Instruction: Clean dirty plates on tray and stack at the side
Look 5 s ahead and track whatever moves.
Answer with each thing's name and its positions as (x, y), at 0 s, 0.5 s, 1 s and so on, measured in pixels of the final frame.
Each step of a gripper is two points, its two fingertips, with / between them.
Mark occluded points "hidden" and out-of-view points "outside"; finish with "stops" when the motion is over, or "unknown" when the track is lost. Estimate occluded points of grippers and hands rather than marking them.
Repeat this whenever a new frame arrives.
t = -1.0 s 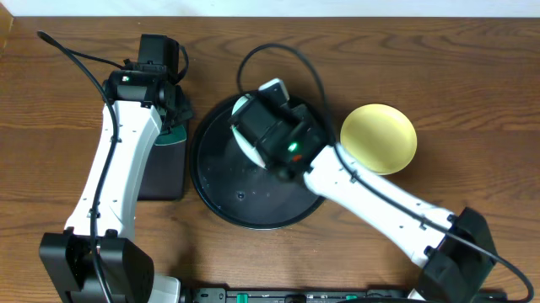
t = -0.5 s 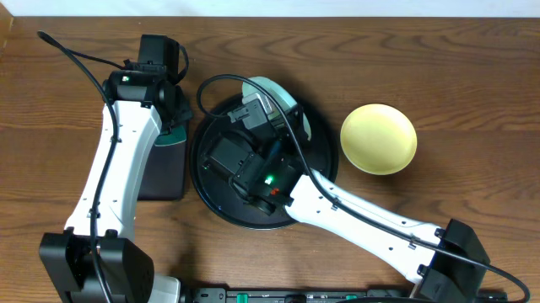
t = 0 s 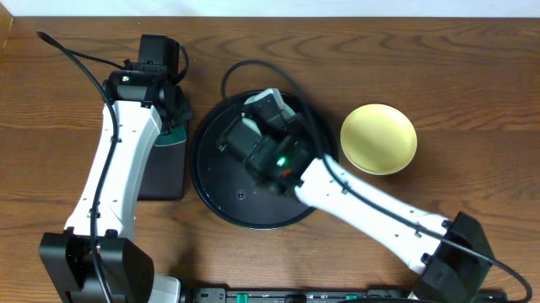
pale green plate: (273, 124) (273, 130) (370, 108) (379, 132) (380, 138) stops
green sponge: (168, 124) (168, 124) (168, 124) (168, 124) (156, 129) (150, 140) (157, 150) stops
robot's left gripper: (161, 118)/(163, 118) (161, 118)/(163, 118) (161, 118)/(163, 118) (161, 119)/(163, 118) (157, 124)/(159, 123) (134, 133)/(136, 133) (151, 146)/(153, 145) (145, 151)/(161, 144) (124, 122)/(155, 105) stops
robot's right gripper: (299, 122)/(299, 122) (317, 115)/(317, 115) (416, 118)/(416, 118) (420, 146)/(424, 148) (367, 143)/(402, 152) (369, 139)/(406, 146) (380, 113)/(422, 117) (388, 114)/(432, 116) (400, 111)/(450, 112) (415, 123)/(469, 123) (421, 134)/(478, 134)

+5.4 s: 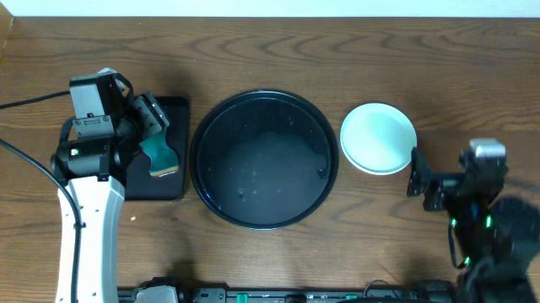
robot's left gripper: (126, 122)/(157, 105) (126, 122)/(157, 105) (126, 122)/(157, 105) (125, 122)/(157, 105) (122, 123)/(154, 106) (116, 126)/(149, 109) (125, 166)/(159, 151) (140, 171)/(177, 167) (139, 174)/(181, 173) stops
robot's right gripper: (414, 149)/(469, 147) (402, 166)/(453, 162) (392, 174)/(438, 169) stops

